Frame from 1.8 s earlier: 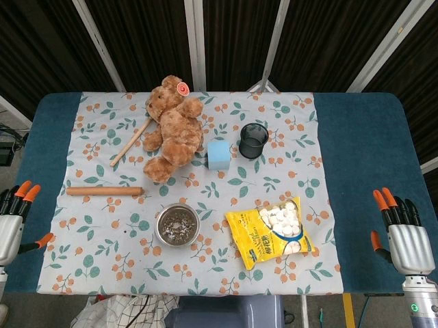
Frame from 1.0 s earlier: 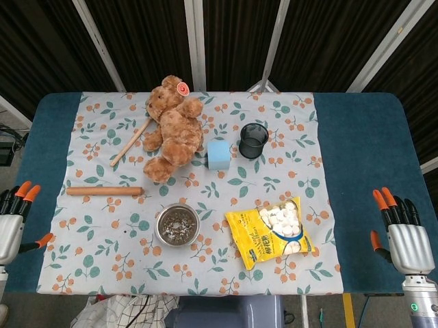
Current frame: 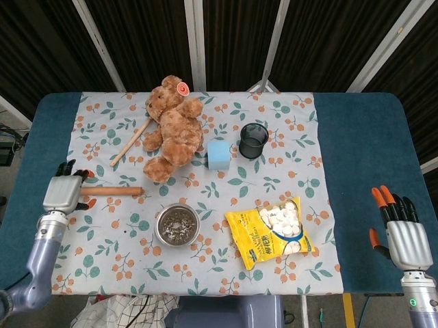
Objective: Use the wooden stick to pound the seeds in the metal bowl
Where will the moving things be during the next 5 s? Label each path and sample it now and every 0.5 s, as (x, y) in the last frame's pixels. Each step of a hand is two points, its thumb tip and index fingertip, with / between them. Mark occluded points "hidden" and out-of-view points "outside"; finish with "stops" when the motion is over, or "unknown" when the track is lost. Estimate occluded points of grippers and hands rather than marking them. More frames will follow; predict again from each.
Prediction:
thick wooden stick: (105, 191) (105, 191) (105, 191) (105, 191) (105, 191) (104, 198) (105, 203) (109, 200) (115, 198) (126, 197) (150, 196)
left robot hand: (95, 200)/(93, 175) (115, 200)/(113, 180) (129, 200)/(128, 184) (134, 199)/(132, 183) (136, 198)/(134, 184) (137, 195)/(134, 183) (136, 191)/(133, 180) (135, 187)/(131, 176) (132, 184)/(126, 173) (139, 183)/(134, 172) (160, 187)/(155, 174)

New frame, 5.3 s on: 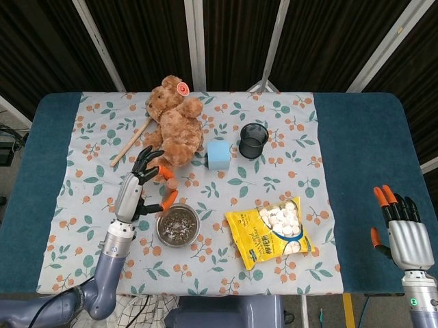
thick wooden stick: (167, 197) (181, 205) (187, 210) (186, 215) (185, 217) (187, 215) (186, 217) (184, 218) stops
left robot hand: (176, 191)/(172, 178) (191, 199)/(188, 185) (196, 206)/(193, 194) (194, 211)/(192, 198) (192, 213)/(190, 200) (196, 212)/(194, 199) (195, 215)/(192, 202) (191, 215)/(189, 202) stops

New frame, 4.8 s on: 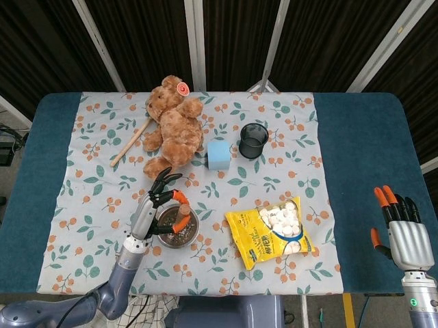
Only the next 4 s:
thick wooden stick: (181, 219) (184, 215) (180, 206) (140, 190) (96, 192) (86, 206) (90, 211) (100, 197) (101, 196)
left robot hand: (189, 216)/(187, 204) (193, 213)/(191, 200) (190, 208)/(188, 195) (158, 193)/(156, 180) (120, 195)/(118, 182) (114, 209)/(114, 197) (119, 213)/(120, 202) (120, 213)/(127, 194) (107, 219)/(109, 177)

